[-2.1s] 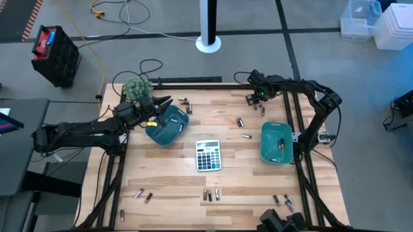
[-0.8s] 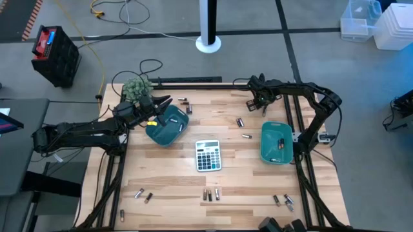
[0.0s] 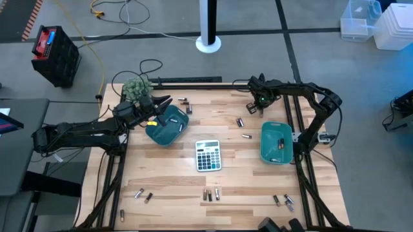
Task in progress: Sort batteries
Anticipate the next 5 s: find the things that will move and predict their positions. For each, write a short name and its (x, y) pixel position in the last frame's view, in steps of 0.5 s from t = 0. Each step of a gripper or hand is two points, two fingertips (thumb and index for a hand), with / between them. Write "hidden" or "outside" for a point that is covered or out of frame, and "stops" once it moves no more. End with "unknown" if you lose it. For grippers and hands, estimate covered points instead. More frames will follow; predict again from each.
robot's left gripper: (171, 96)/(173, 98) (171, 96)/(173, 98) (171, 96)/(173, 99) (171, 96)/(173, 98) (171, 95)/(172, 98) (169, 96)/(170, 99) (169, 97)/(171, 100) (170, 98)/(171, 101) (168, 96)/(170, 99) (172, 118)/(173, 121) (169, 156)/(169, 157)
robot's right gripper: (261, 109)/(263, 108) (260, 107)/(261, 107) (257, 100)/(258, 100) (226, 101)/(226, 100) (194, 113)/(194, 113) (176, 122)/(177, 119) (177, 116)/(179, 107) (193, 95)/(195, 88) (198, 96)/(198, 87) (196, 101)/(196, 92) (193, 106)/(192, 98)

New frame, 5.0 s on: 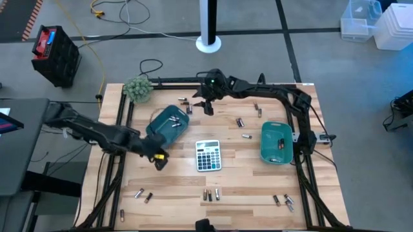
robot's left gripper: (169, 156)/(169, 157) (156, 174)/(159, 176) (149, 184)/(155, 189) (150, 195)/(156, 199) (147, 196)/(154, 200) (147, 197)/(154, 201) (151, 196)/(153, 197) (157, 190)/(159, 191) (173, 169)/(174, 170) (205, 142)/(206, 143) (240, 130)/(241, 132)
robot's right gripper: (193, 106)/(192, 98) (190, 112)/(189, 103) (186, 115)/(185, 106) (186, 113)/(185, 105) (186, 113)/(185, 104) (186, 113)/(185, 104) (186, 113)/(185, 104) (186, 111)/(186, 102) (198, 96)/(197, 84) (225, 93)/(224, 80) (258, 99)/(256, 84)

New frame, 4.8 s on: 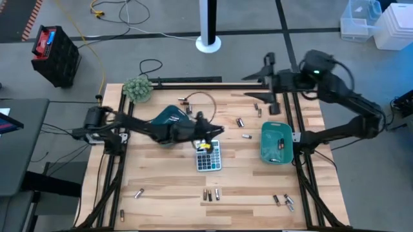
black and copper battery: hidden hidden (269, 141) (268, 145) (268, 148) (267, 154) hidden hidden hidden hidden (267, 156)
human hand: outside outside outside outside outside outside outside outside (372, 103)/(373, 111) (346, 61)/(349, 68) (321, 34)/(318, 42)
robot's left gripper: (224, 129)/(225, 130) (262, 132)/(262, 134) (274, 138)/(274, 141) (274, 137)/(274, 145) (271, 131)/(271, 134) (236, 123)/(236, 123) (210, 124)/(210, 124) (196, 126)/(196, 127) (195, 128)/(195, 128) (195, 131)/(195, 132) (193, 141)/(193, 142)
robot's right gripper: (246, 95)/(245, 80) (265, 102)/(262, 86) (263, 104)/(260, 88) (261, 106)/(258, 91) (269, 113)/(268, 99) (260, 123)/(260, 112) (241, 137)/(242, 128) (229, 159)/(229, 150) (227, 173)/(226, 163) (227, 191)/(223, 179) (227, 195)/(218, 186)

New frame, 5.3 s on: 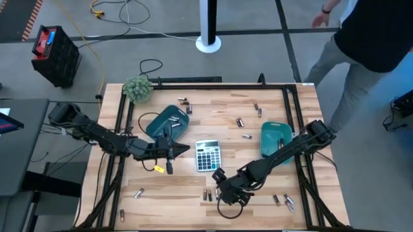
silver battery: (217, 194) hidden hidden hidden hidden hidden hidden (199, 169) (184, 144) (174, 126) (176, 128)
robot's left gripper: (190, 147)/(190, 147) (188, 148)/(188, 149) (188, 148)/(188, 149) (188, 148)/(188, 149) (188, 148)/(188, 149) (188, 148)/(188, 149) (188, 148)/(188, 149) (188, 147)/(188, 148) (184, 143)/(184, 143) (176, 144)/(176, 145) (172, 138)/(172, 139)
robot's right gripper: (226, 197)/(217, 188) (224, 201)/(215, 193) (223, 199)/(214, 191) (223, 199)/(214, 192) (222, 196)/(216, 192) (220, 194)/(219, 192) (224, 189)/(222, 188) (207, 176)/(206, 175) (181, 140)/(180, 138) (169, 125)/(169, 123) (170, 121)/(169, 111)

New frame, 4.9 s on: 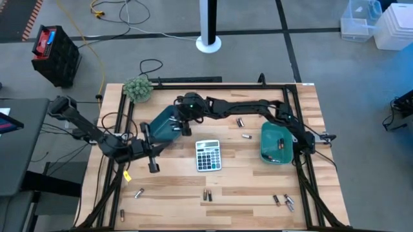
robot's left gripper: (172, 140)/(172, 140) (173, 131)/(173, 132) (187, 120)/(187, 121) (215, 123)/(216, 127) (232, 119)/(233, 126) (245, 124)/(245, 130) (247, 130)/(247, 136) (247, 131)/(246, 137) (247, 134)/(246, 140) (247, 135)/(246, 140) (245, 138)/(245, 139)
robot's right gripper: (170, 124)/(169, 114) (189, 109)/(189, 101) (235, 119)/(235, 113) (248, 127)/(248, 120) (250, 138)/(250, 131) (256, 133)/(257, 126) (256, 132)/(257, 126) (257, 129)/(258, 122) (257, 128)/(258, 122) stops

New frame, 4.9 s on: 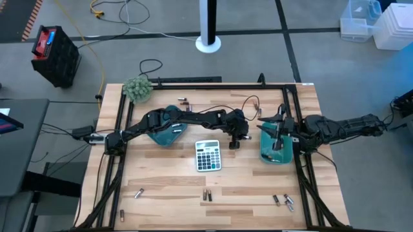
silver battery: hidden hidden hidden (175, 117) (175, 117) (175, 117) (175, 117) (175, 117) (176, 118) (172, 125) (168, 131)
silver battery: (176, 131) (176, 131) (176, 131) (176, 131) (176, 131) (176, 131) (176, 131) (177, 131) (177, 131) (175, 135) (173, 139)
silver battery: (247, 137) (246, 140) (251, 133) (246, 129) hidden hidden hidden hidden (159, 140) (162, 139) (164, 137)
silver battery: (176, 125) (176, 125) (176, 125) (176, 125) (176, 125) (176, 125) (176, 125) (176, 125) (176, 125) (174, 131) (172, 137)
silver battery: hidden hidden (173, 120) (173, 120) (173, 120) (173, 120) (173, 120) (173, 120) (173, 120) (170, 127) (166, 134)
robot's left gripper: (245, 137)/(245, 139) (246, 140)/(246, 141) (251, 133)/(250, 134) (247, 129)/(246, 131) (212, 116)/(212, 118) (168, 113)/(170, 115) (166, 119)/(171, 126) (169, 128)/(172, 135) (158, 139)/(161, 146) (157, 144)/(160, 151) (168, 131)/(171, 139)
robot's right gripper: (257, 126)/(258, 119) (258, 124)/(259, 117) (260, 123)/(261, 116) (263, 122)/(264, 115) (263, 122)/(264, 115) (263, 122)/(264, 115) (262, 122)/(264, 115) (258, 119)/(260, 112) (246, 120)/(248, 114) (239, 124)/(240, 117) (232, 127)/(233, 121)

